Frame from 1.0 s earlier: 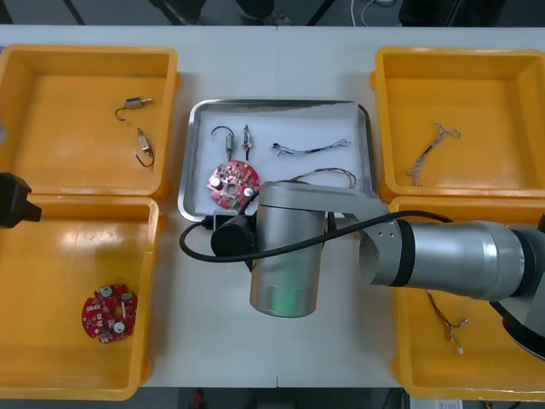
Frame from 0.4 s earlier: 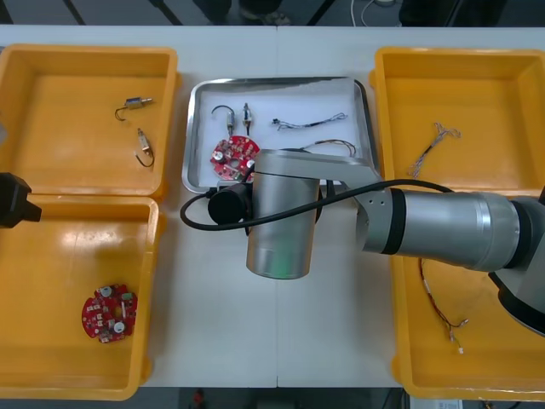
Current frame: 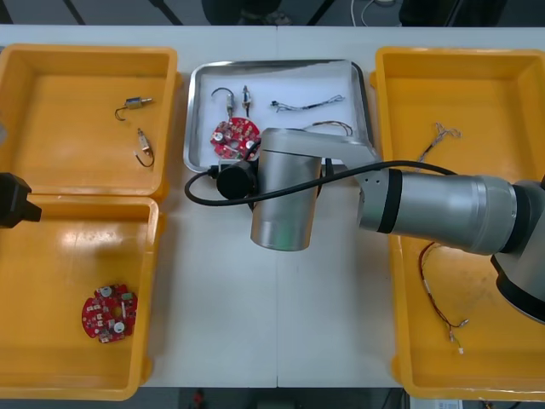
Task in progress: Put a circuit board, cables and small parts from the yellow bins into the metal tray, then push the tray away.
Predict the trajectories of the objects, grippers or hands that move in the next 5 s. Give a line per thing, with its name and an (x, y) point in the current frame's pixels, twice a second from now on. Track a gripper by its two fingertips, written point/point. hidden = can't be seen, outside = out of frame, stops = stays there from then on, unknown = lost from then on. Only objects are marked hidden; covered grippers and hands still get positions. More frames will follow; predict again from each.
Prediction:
metal tray: (279, 115) (284, 96) (282, 89) (278, 89) (272, 90) stops
round red circuit board: (236, 139) (242, 119) (242, 110) (238, 110) (231, 113) (230, 113) hidden (230, 113) stops
small metal part with curved wire: (227, 101) (234, 82) (237, 74) (232, 73) (224, 74) stops
small metal part with straight wire: (246, 100) (253, 82) (256, 74) (251, 73) (243, 73) stops
short black-and-white cable: (307, 105) (312, 87) (315, 83) (310, 82) (301, 80) (299, 80) hidden hidden hidden hidden (299, 80)
long multicolored cable: (310, 134) (315, 115) (315, 110) (310, 109) (302, 110) hidden (301, 110) hidden hidden hidden (301, 110)
robot's right gripper: (283, 170)/(283, 164) (289, 149)/(289, 143) (284, 144)/(285, 138) (276, 142)/(276, 136) (273, 144)/(273, 134) (275, 151)/(276, 125) (275, 161)/(279, 132) (287, 161)/(300, 132) (351, 158)/(377, 138) (420, 170)/(451, 162) (483, 205)/(516, 203)

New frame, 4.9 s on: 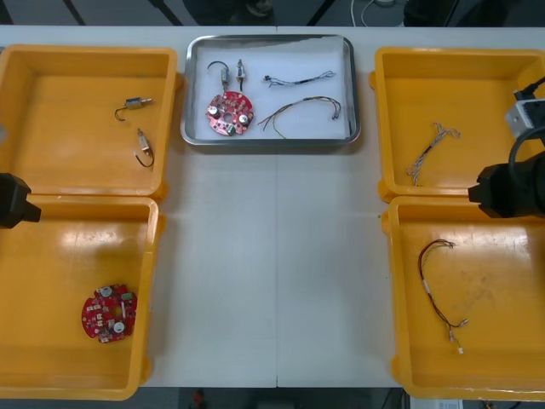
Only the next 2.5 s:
robot's right gripper: (472, 196)/(505, 194) (499, 242)/(533, 241) (499, 262)/(533, 261) stops

